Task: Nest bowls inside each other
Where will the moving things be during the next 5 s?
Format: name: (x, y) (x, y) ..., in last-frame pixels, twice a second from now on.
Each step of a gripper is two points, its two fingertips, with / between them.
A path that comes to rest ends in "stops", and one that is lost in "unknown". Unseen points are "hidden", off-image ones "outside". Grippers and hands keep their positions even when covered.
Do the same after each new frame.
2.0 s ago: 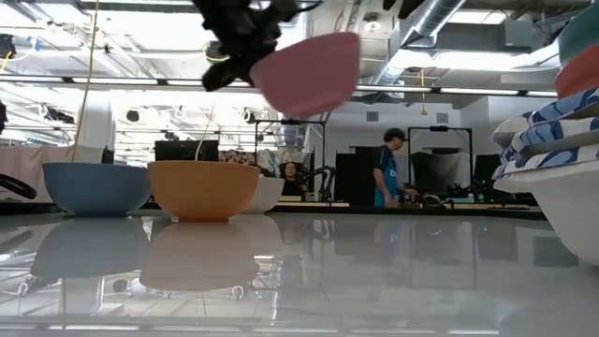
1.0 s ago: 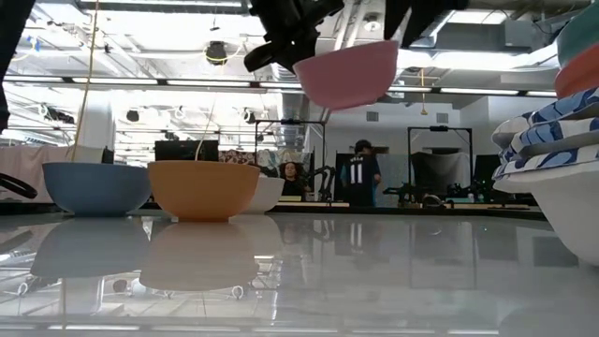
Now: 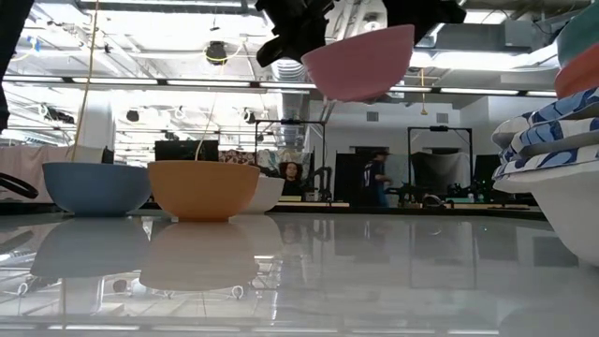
pink bowl: (360, 63) (366, 57) (374, 48) (386, 35) (425, 13) (470, 7) (505, 2) hidden hidden (589, 5) (588, 12)
robot's left gripper: (332, 68)/(332, 68) (335, 66)/(335, 66) (334, 61)/(344, 46) (320, 27)/(327, 9) outside outside outside outside outside outside outside
robot's right gripper: (392, 57)/(402, 61) (398, 59)/(398, 59) (398, 59)/(398, 59) (399, 55)/(400, 56) (453, 6)/(454, 6) (523, 8)/(523, 8) outside outside outside outside outside

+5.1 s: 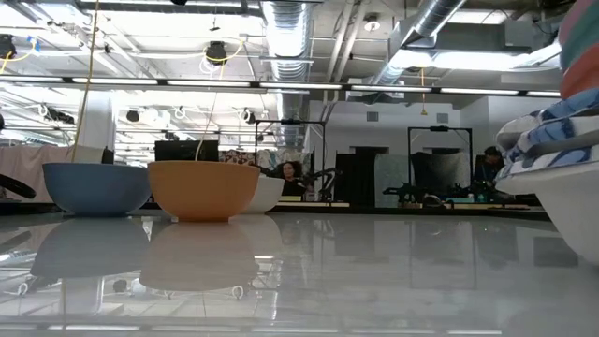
robot's left gripper: outside outside outside outside (199, 71)/(207, 60) (164, 135)/(177, 134) (167, 147)/(170, 150) (167, 147)/(166, 150) (163, 149)/(160, 151) (164, 163)/(155, 164) (157, 183)/(152, 184)
robot's right gripper: outside outside outside outside outside outside/(583, 96) (597, 58)/(570, 93) outside/(570, 48) outside/(538, 26) outside/(537, 26) outside/(530, 28)

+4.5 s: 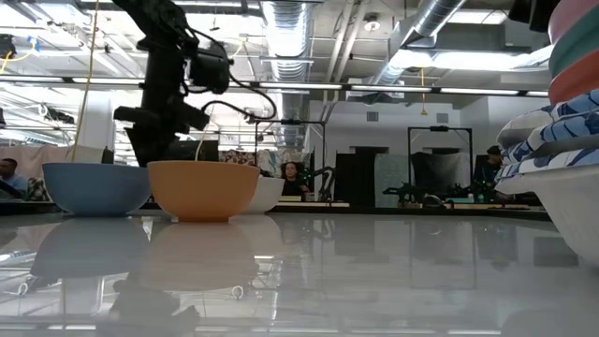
blue bowl: (97, 188) (103, 188) (109, 187) (124, 176) (142, 138) (173, 104) (206, 96) (232, 90) (254, 80) (272, 72) (273, 70)
orange bowl: (203, 190) (214, 190) (226, 190) (234, 191) stops
robot's left gripper: (164, 163)/(155, 164) (157, 183)/(152, 184) (139, 179)/(139, 179) (138, 163)/(138, 163) (134, 138)/(134, 138) (159, 112)/(159, 112) (191, 105)/(191, 105) (234, 97)/(234, 97) (263, 96)/(263, 96) (270, 97)/(270, 97) (270, 96)/(270, 96)
robot's right gripper: outside/(537, 26) outside/(530, 28) outside/(523, 30) (485, 36)/(489, 62) (413, 78)/(434, 94) (344, 53)/(360, 75) (340, 34)/(352, 55) outside outside (361, 3)/(344, 11) (341, 28)/(318, 29)

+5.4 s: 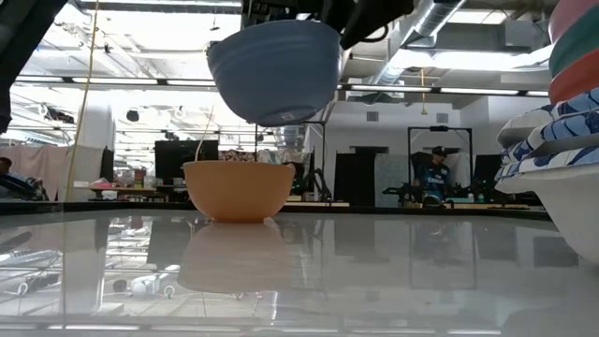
blue bowl: (275, 72) (272, 86) (283, 84) (294, 88) (303, 95) (347, 85) (421, 69) (461, 55) (471, 32) (509, 17) (552, 14)
robot's left gripper: (270, 96)/(270, 96) (269, 98)/(269, 98) (268, 99)/(268, 99) (270, 102)/(265, 91) (266, 82)/(261, 67) (248, 42)/(244, 26) outside outside outside outside outside
robot's right gripper: (341, 49)/(319, 47) (333, 74)/(322, 72) (339, 83)/(338, 83) (340, 82)/(339, 82) (344, 86)/(343, 86) (365, 59)/(364, 60) (438, 30)/(438, 30) (475, 28)/(474, 29) outside outside outside

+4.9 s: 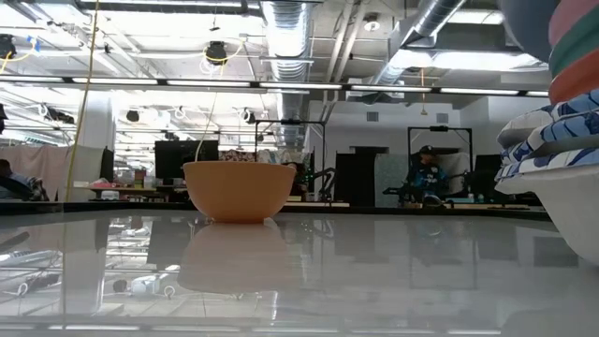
blue bowl: (550, 15) (556, 12) (558, 6) hidden hidden (559, 3) (554, 6) stops
robot's left gripper: outside outside outside outside outside (238, 1)/outside stops

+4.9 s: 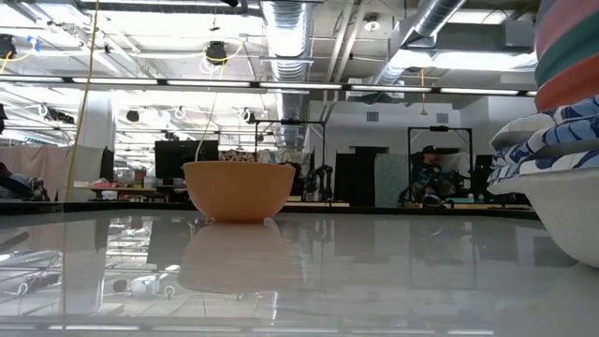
robot's left gripper: outside outside outside outside outside (230, 74)/(233, 60) (211, 137)/(223, 127) (225, 134)/(238, 130) (234, 136)/(238, 135) (232, 178)/(232, 182) (232, 182)/(231, 184)

